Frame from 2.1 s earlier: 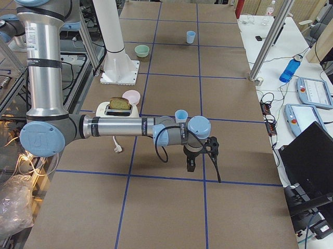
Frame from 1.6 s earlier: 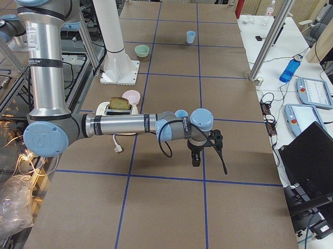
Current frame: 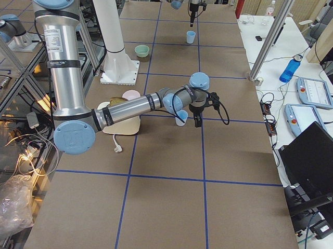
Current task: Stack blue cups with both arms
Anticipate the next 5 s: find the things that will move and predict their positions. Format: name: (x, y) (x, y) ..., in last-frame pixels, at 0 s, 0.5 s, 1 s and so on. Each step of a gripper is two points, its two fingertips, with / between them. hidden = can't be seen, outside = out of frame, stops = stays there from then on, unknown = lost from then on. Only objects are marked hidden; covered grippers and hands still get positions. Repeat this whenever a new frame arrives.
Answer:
light blue cup: (191, 37) (191, 37) (191, 37) (191, 37) (192, 37) (195, 37) (194, 44) (193, 52) (191, 57) (190, 60) (188, 62)
robot's left gripper: (192, 23)/(191, 27) (189, 28)/(188, 31) (189, 31)/(189, 34) (190, 33)/(190, 35) (191, 34)/(191, 34) (194, 34)/(194, 34) (193, 42)/(193, 42) (192, 49)/(192, 49) (192, 54)/(192, 54) (190, 56)/(190, 56) (187, 59)/(187, 59)
robot's right gripper: (194, 112)/(197, 126) (189, 111)/(192, 125) (188, 111)/(191, 124) (187, 109)/(190, 122) (186, 109)/(189, 122) (183, 114)/(187, 126) (181, 115)/(184, 127) (179, 117)/(182, 126) (182, 118)/(184, 126) (183, 116)/(185, 123) (183, 119)/(184, 122)

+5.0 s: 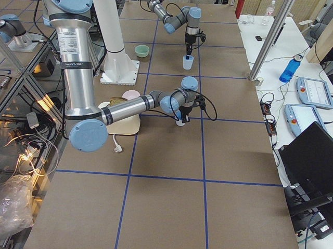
light blue cup: (188, 62) (186, 65) (183, 68) (182, 69) stops
robot's left gripper: (187, 59)/(187, 59) (184, 62)/(184, 63) (182, 65)/(182, 65) stops
robot's right gripper: (183, 119)/(184, 123) (183, 120)/(183, 122) (184, 118)/(184, 119) (185, 113)/(185, 115) (186, 111)/(186, 112) (186, 112)/(186, 113) (186, 112)/(187, 118) (184, 113)/(187, 122) (183, 115)/(186, 123) (183, 117)/(185, 123) (184, 117)/(185, 122)

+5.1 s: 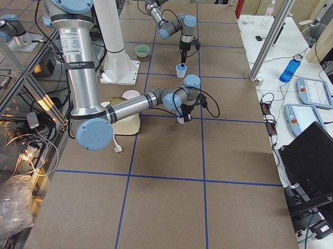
light blue cup: (182, 116) (183, 110) (184, 104) (185, 95) (186, 82) (184, 73) (182, 66) (180, 60) (180, 61) stops
robot's left gripper: (182, 63)/(182, 67) (182, 63)/(182, 67) (183, 62)/(183, 66) (185, 55)/(185, 58) (189, 47)/(189, 50) (196, 33)/(195, 36) (196, 27)/(194, 30) stops
robot's right gripper: (184, 117)/(185, 122) (184, 118)/(184, 119) (185, 112)/(185, 112) (189, 100)/(189, 101) (189, 87)/(189, 88) (184, 74)/(184, 74) (179, 65)/(180, 66) stops

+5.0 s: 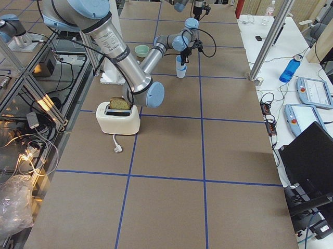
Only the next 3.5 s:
robot's left gripper: (195, 27)/(193, 30) (195, 27)/(193, 30) (196, 26)/(194, 29) (200, 18)/(199, 21) (203, 5)/(201, 8) outside outside outside
robot's right gripper: (182, 65)/(182, 66) (182, 65)/(183, 66) (182, 62)/(184, 68) (192, 61)/(194, 71) (209, 69)/(210, 81) (217, 98)/(218, 111) (209, 131)/(210, 146) (189, 149)/(187, 165)

